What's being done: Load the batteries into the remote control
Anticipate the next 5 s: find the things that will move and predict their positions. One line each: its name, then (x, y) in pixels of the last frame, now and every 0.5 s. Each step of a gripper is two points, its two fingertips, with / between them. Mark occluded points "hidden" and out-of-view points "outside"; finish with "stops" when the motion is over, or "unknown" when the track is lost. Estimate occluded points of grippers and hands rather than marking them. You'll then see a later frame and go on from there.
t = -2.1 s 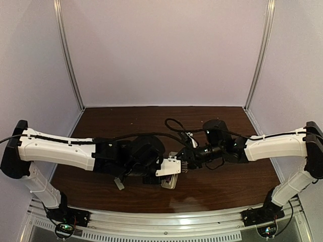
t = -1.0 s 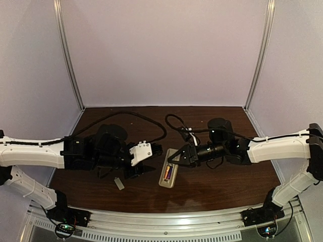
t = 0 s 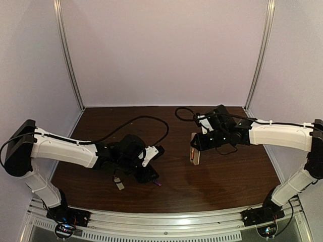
grey remote control: (195, 149) (199, 150) (203, 150) (203, 152) (203, 151) (203, 150) (204, 150) (204, 150) (203, 154) (193, 157) (182, 153)
purple battery: (156, 183) (154, 186) (154, 188) (159, 193) hidden hidden hidden hidden hidden hidden (179, 157)
orange battery: (193, 153) (196, 154) (200, 154) (200, 156) (200, 155) (201, 154) (201, 154) (202, 154) (200, 158) (190, 161) (178, 157)
robot's left gripper: (153, 170)/(158, 177) (149, 183)/(157, 186) (153, 183)/(159, 185) (152, 180)/(162, 186) (152, 191)/(163, 197) (157, 193)/(167, 199) (167, 190)/(173, 193) (165, 183)/(174, 188) (168, 185)/(169, 185) (170, 158)/(171, 159) (181, 150)/(182, 152)
robot's right gripper: (191, 145)/(195, 144) (196, 145)/(199, 144) (200, 145)/(203, 144) (200, 147)/(203, 146) (200, 146)/(203, 145) (201, 145)/(204, 144) (201, 145)/(205, 144) (202, 145)/(205, 144) (201, 147)/(205, 147) (192, 151)/(194, 152) (181, 147)/(183, 148)

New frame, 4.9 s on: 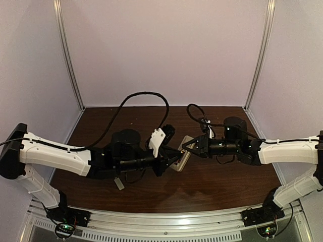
grey remote control: (182, 154) (180, 151) (178, 151) (177, 152) (177, 152) (176, 152) stops
orange battery: (178, 157) hidden hidden hidden hidden (172, 155) (172, 156) stops
robot's left gripper: (180, 153)/(181, 154) (181, 149)/(182, 150) (179, 147)/(180, 148) (178, 148)/(179, 150) (172, 148)/(178, 155) (159, 137)/(176, 148) (157, 145)/(171, 148) (160, 151)/(174, 151) (164, 152)/(177, 150) (164, 152)/(177, 150) (166, 153)/(177, 150)
robot's right gripper: (182, 147)/(184, 148) (178, 143)/(179, 145) (177, 145)/(178, 146) (177, 144)/(178, 146) (177, 146)/(178, 147) (176, 145)/(177, 146) (176, 146)/(177, 147) stops

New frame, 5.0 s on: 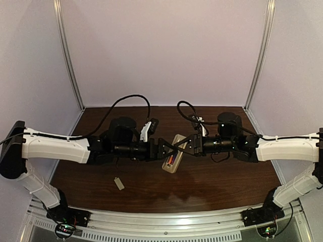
grey remote control: (175, 154) (175, 153) (176, 150) (175, 148) (175, 148) (175, 147) (174, 146) (172, 145) (171, 149) (171, 151) (170, 151)
purple battery: (174, 158) (174, 158) (175, 155) (174, 154) (174, 153) (174, 152) (173, 151) (171, 151) (170, 155) (171, 157) (170, 158)
orange battery: (171, 158) (172, 158) (172, 155) (171, 153) (171, 153) (171, 152) (170, 151) (168, 151) (167, 154) (168, 157) (167, 157)
robot's left gripper: (166, 153)/(177, 150) (169, 155)/(178, 152) (174, 152)/(179, 150) (177, 151)/(181, 149) (177, 155)/(178, 153) (174, 153)/(177, 151) (171, 150)/(176, 151) (168, 147)/(175, 150) (167, 144)/(173, 147) (166, 145)/(172, 149) (167, 147)/(172, 151)
robot's right gripper: (174, 147)/(176, 148) (175, 146)/(176, 147) (176, 142)/(177, 143) (176, 140)/(176, 141) (175, 140)/(176, 141) (176, 139)/(176, 140) (174, 138)/(175, 139) (173, 138)/(173, 139) (171, 142)/(171, 142) stops

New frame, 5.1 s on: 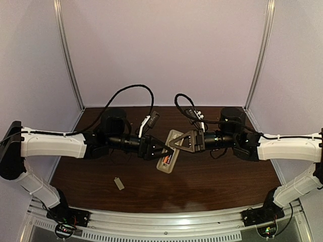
grey remote control: (170, 151) (171, 151) (173, 150) (181, 150) (187, 151) (187, 152) (188, 152) (188, 152) (193, 150) (196, 150) (196, 151)
purple battery: (170, 158) (170, 157) (172, 156) (181, 155) (186, 155) (187, 156) (187, 157) (187, 157) (192, 154) (195, 155) (195, 156)
orange battery: (167, 157) (167, 156) (169, 156) (178, 154) (184, 154) (184, 156) (185, 156) (185, 156) (190, 153) (192, 154) (193, 155)
grey battery cover: (119, 184) (119, 184) (119, 184) (119, 184) (119, 184) (119, 184) (120, 184) (132, 184) (148, 185) (149, 185) hidden
robot's left gripper: (168, 147)/(172, 152) (168, 149)/(171, 153) (166, 151)/(171, 156) (137, 142)/(151, 144) (106, 179)/(119, 175) (109, 181)/(124, 178) (115, 182)/(124, 181) (129, 179)/(134, 179) (154, 178)/(159, 185) (143, 168)/(154, 182) (153, 195)/(157, 199)
robot's right gripper: (170, 144)/(170, 145) (170, 144)/(171, 145) (171, 142)/(172, 143) (182, 142)/(184, 143) (186, 144)/(188, 145) (187, 146)/(189, 147) (187, 146)/(189, 147) (188, 146)/(190, 146) (194, 143)/(196, 144) (196, 144)/(198, 145) (196, 145)/(198, 145)

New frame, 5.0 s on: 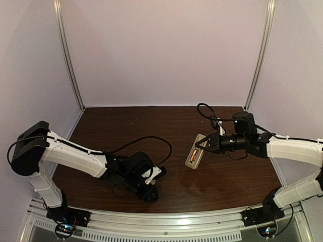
grey battery cover: hidden (144, 174) (145, 172) (146, 169) (148, 167) (148, 167) (149, 167) (157, 164) (158, 164) (158, 162) (160, 154)
robot's left gripper: (153, 194)/(158, 198) (146, 183)/(149, 185) (140, 178)/(143, 180) (144, 163)/(149, 166) (152, 162)/(160, 166) (131, 166)/(143, 168) (141, 170)/(152, 170) (157, 162)/(166, 163) (152, 165)/(159, 170) (155, 164)/(159, 166) (155, 152)/(158, 154)

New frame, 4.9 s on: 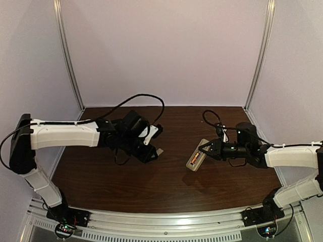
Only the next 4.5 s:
grey remote control: (198, 155) (187, 154) (183, 160) (181, 162) (181, 162) (181, 163) (181, 164) (180, 164) (179, 164) (178, 163)
purple battery: (197, 159) (185, 158) (180, 164) hidden hidden hidden hidden hidden hidden hidden
orange battery: (195, 158) (183, 157) (178, 163) hidden hidden hidden hidden hidden hidden hidden
grey battery cover: (157, 153) (173, 160) (175, 161) (178, 161) (178, 161) (178, 163) (177, 164) (177, 165) stops
robot's left gripper: (153, 156)/(157, 158) (168, 162)/(171, 164) (169, 162)/(173, 165) (170, 163)/(174, 167) (172, 162)/(176, 165) (172, 164)/(176, 167) (172, 165)/(176, 169) (171, 165)/(178, 171) (163, 156)/(180, 169) (155, 153)/(169, 163)
robot's right gripper: (199, 149)/(201, 150) (189, 148)/(190, 149) (184, 154)/(186, 156) (182, 155)/(183, 158) (182, 156)/(183, 158) (182, 156)/(184, 158) (181, 157)/(183, 159) stops

